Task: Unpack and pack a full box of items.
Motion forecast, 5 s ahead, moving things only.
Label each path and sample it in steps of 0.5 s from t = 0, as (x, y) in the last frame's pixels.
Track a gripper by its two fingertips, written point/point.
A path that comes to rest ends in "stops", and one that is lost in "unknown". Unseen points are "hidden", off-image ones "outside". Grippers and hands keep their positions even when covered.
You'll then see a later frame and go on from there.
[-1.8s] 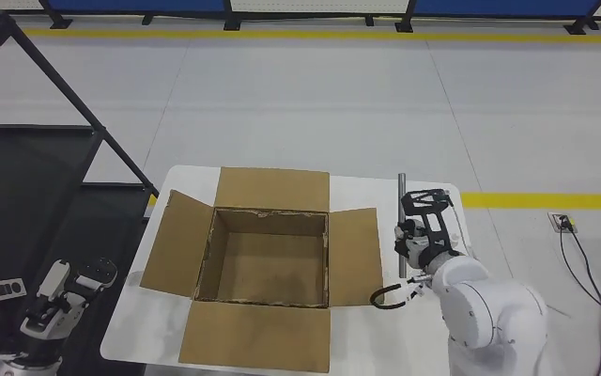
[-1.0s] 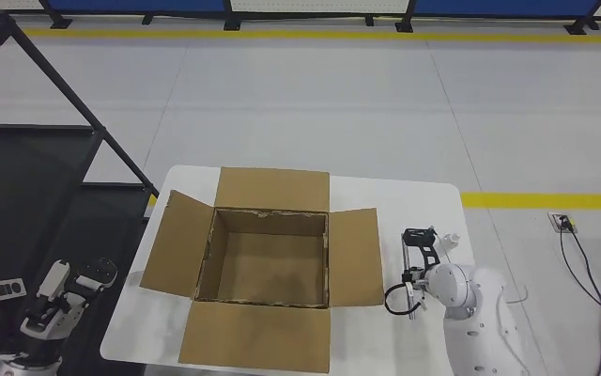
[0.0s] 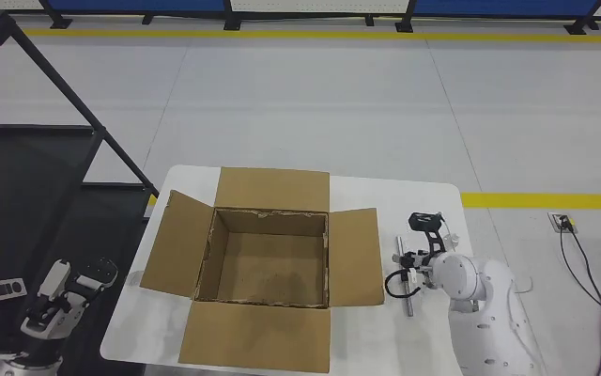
robot's left gripper: (107, 261)/(58, 265) (127, 296)/(101, 308) (143, 314)/(168, 326) (154, 306)/(193, 324) (173, 301)/(216, 326) (182, 294)/(224, 320) (183, 288)/(225, 313) (185, 281)/(227, 306) (176, 286)/(219, 309) (146, 292)/(191, 311) (100, 287)/(151, 302)
robot's right gripper: (390, 257)/(420, 260) (365, 232)/(403, 230) (364, 224)/(400, 220) (362, 235)/(400, 227) (356, 251)/(389, 247) (337, 243)/(370, 240) (330, 232)/(365, 231) (335, 227)/(370, 225) (369, 237)/(411, 231) (377, 243)/(422, 237) (392, 258)/(443, 256)

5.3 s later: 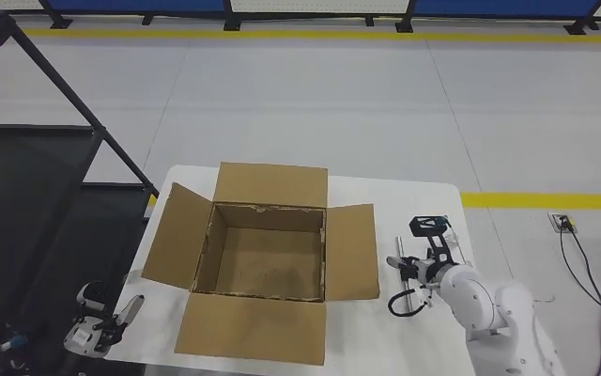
metal rod with black band: (405, 276) (405, 276) (405, 276) (405, 276) (406, 276) (406, 272) (424, 208) (318, 195) hidden hidden hidden
robot's left gripper: (96, 283)/(142, 299) (102, 282)/(146, 302) (109, 278)/(149, 302) (110, 278)/(149, 303) (110, 279)/(149, 304) (109, 279)/(148, 303) (107, 279)/(146, 304) (98, 282)/(135, 307) (97, 282)/(133, 308) stops
robot's right gripper: (385, 260)/(432, 257) (390, 266)/(414, 266) (393, 271)/(413, 270) (396, 273)/(413, 272) (396, 274)/(408, 274) (403, 269)/(404, 269) (420, 209)/(421, 209) (317, 197)/(318, 196) (264, 240)/(265, 239) (275, 258)/(275, 257) (271, 264)/(280, 255)

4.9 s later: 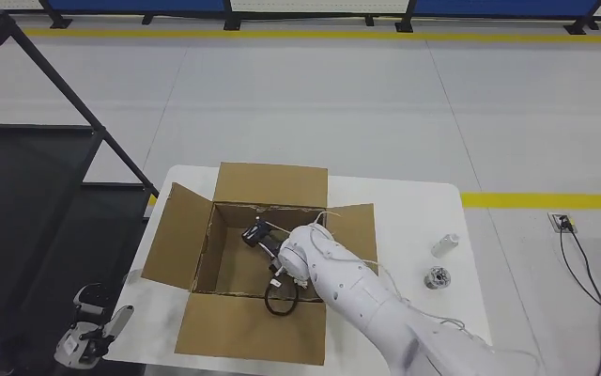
round metal part: (438, 277) hidden hidden hidden hidden hidden (438, 274) (422, 248) (357, 226) (289, 245) (265, 265)
robot's left gripper: (97, 284)/(130, 311) (101, 285)/(135, 313) (113, 284)/(147, 314) (115, 284)/(150, 314) stops
robot's right gripper: (273, 264)/(279, 257) (261, 258)/(273, 246) (242, 255)/(258, 238) (325, 239)/(373, 212) (415, 251)/(465, 257) (417, 268)/(465, 279) (426, 272)/(451, 278) (422, 244)/(439, 245) (355, 213)/(372, 206) (270, 253)/(284, 243) (254, 275)/(268, 265)

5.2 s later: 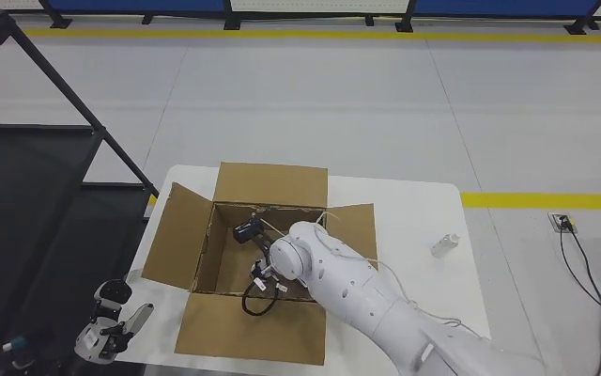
small white bottle: (445, 245) (445, 245) (445, 245) (445, 245) (445, 245) (445, 245) (432, 221) (329, 233) (286, 249) (289, 244) (289, 243)
robot's right gripper: (253, 274)/(267, 265) (244, 273)/(278, 253) (235, 238)/(280, 212) (346, 210)/(403, 201) (425, 214)/(477, 232) (425, 231)/(469, 247) (440, 215)/(449, 218) (324, 218)/(335, 213) (277, 245)/(286, 239) (278, 241)/(295, 231) (266, 241)/(299, 224)

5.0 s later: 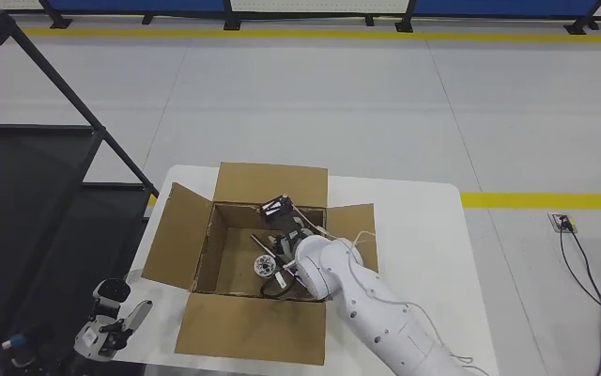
robot's left gripper: (114, 279)/(149, 306) (122, 264)/(146, 280) (166, 261)/(180, 281) (197, 262)/(216, 286) (221, 259)/(240, 276) (223, 255)/(236, 262) (226, 253)/(240, 258) (225, 253)/(238, 257) (175, 260)/(177, 274) (166, 325)/(154, 338) (205, 338)/(196, 346)
robot's right gripper: (266, 241)/(299, 224) (286, 241)/(336, 216) (367, 229)/(397, 231) (347, 240)/(368, 236) (322, 244)/(328, 236) (284, 246)/(307, 234) (271, 255)/(303, 234) (268, 258)/(301, 238) (271, 251)/(300, 229) (285, 220)/(313, 210) (309, 174)/(338, 183)

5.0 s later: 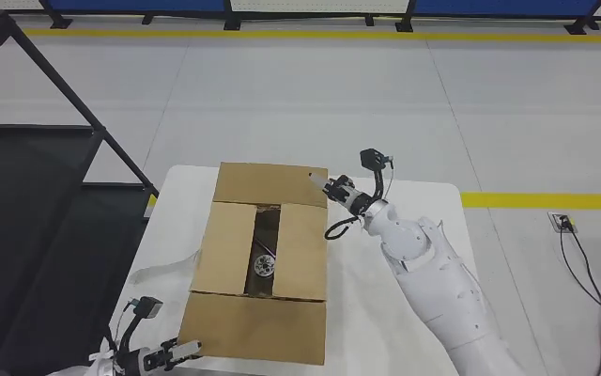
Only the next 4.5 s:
cardboard box: (261, 262) (262, 260) (263, 245) (264, 247) (264, 253) stops
robot's left gripper: (205, 338)/(196, 346) (205, 335)/(186, 347) (191, 309)/(164, 318) (195, 284)/(185, 287) (204, 280)/(195, 284) (217, 273)/(218, 280) (222, 264)/(227, 270) (165, 263)/(159, 262) (155, 276)/(149, 272) (167, 291)/(163, 274)
robot's right gripper: (309, 174)/(338, 183) (306, 173)/(330, 187) (316, 166)/(324, 185) (324, 165)/(323, 182) (308, 186)/(310, 199) (292, 204)/(297, 226) (289, 217)/(295, 238) (296, 224)/(301, 244) (292, 228)/(300, 244) (292, 228)/(300, 244)

